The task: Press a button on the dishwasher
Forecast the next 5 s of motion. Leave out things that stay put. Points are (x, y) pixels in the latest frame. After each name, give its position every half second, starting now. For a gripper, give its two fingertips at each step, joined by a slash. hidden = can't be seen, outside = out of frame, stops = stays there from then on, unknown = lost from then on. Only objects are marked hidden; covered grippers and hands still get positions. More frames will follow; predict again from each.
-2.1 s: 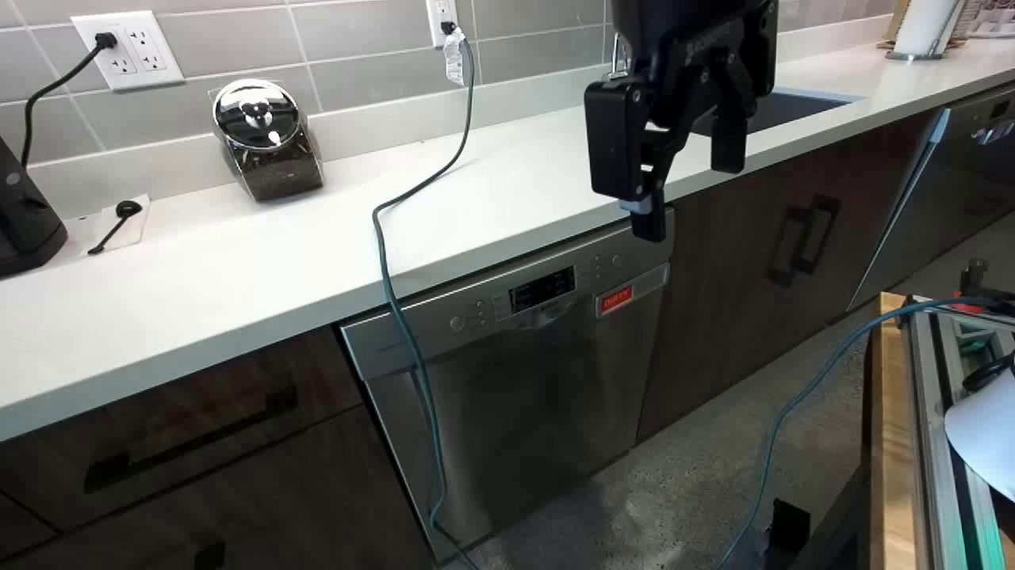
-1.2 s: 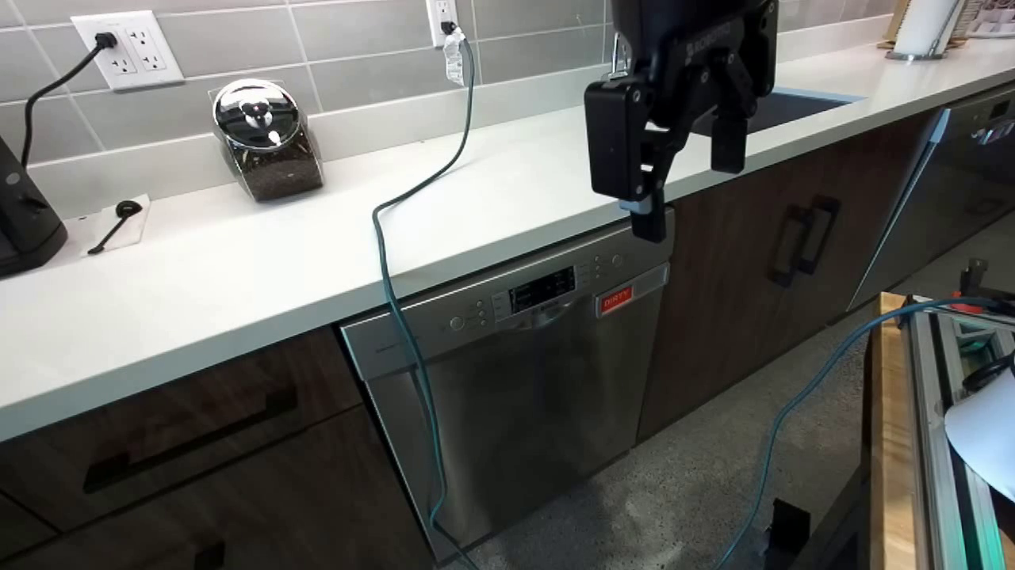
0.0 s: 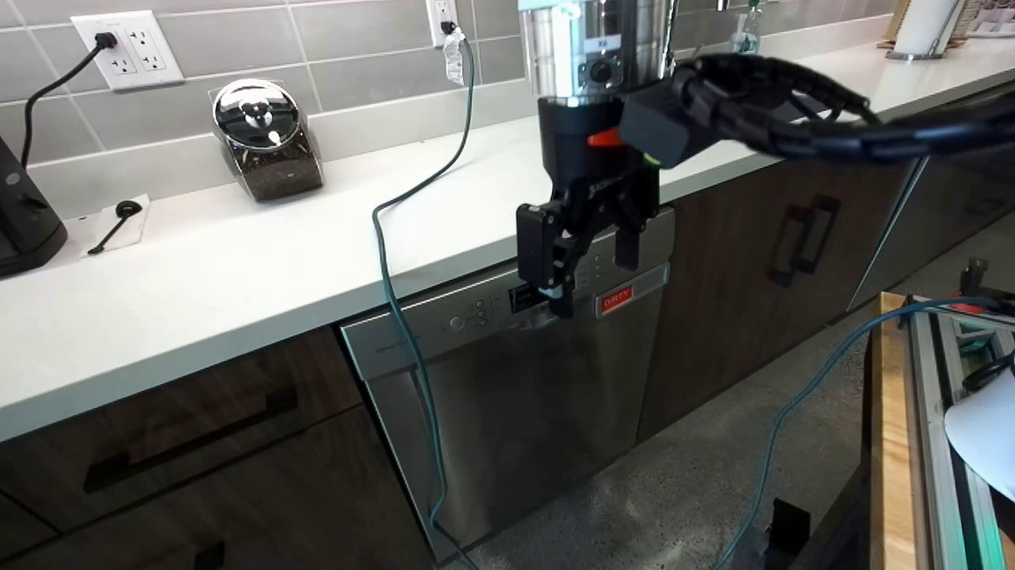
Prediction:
gripper: (620, 270)/(562, 314) (580, 332)/(525, 372) (573, 350)/(518, 388) (576, 344)/(522, 374) (566, 351)/(514, 378) (552, 350)/(500, 377) (541, 338)/(491, 362) (523, 341)/(501, 351) (513, 343)/(512, 343) (509, 341)/(509, 341) (506, 336)/(506, 337)

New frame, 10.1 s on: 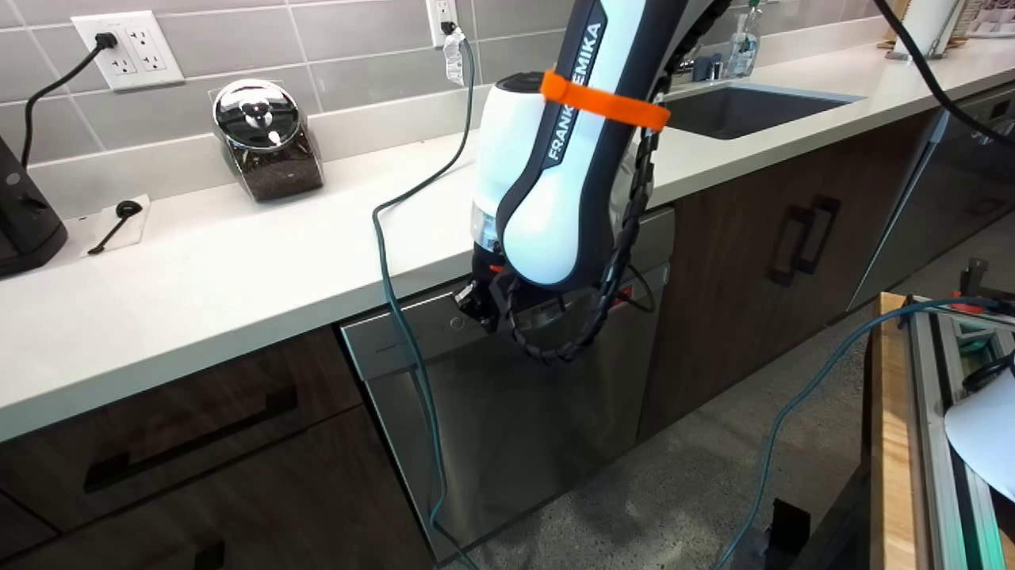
gripper: (490, 328)/(490, 328) (490, 328)/(489, 328) (490, 328)/(489, 329) (490, 328)/(489, 328) (491, 328)/(490, 328) (506, 324)/(501, 326) (539, 328)/(505, 345) (561, 315)/(512, 345) (556, 297)/(503, 330) (558, 263)/(501, 296) (559, 215)/(498, 246)

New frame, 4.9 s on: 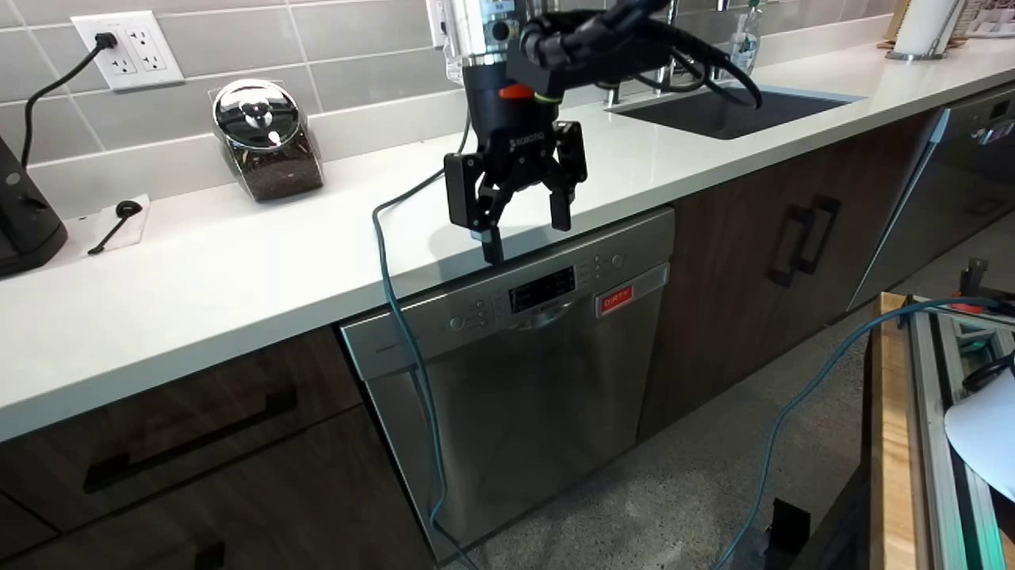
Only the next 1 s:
gripper: (560, 229)/(500, 261) (552, 176)/(489, 203) (541, 142)/(476, 168)

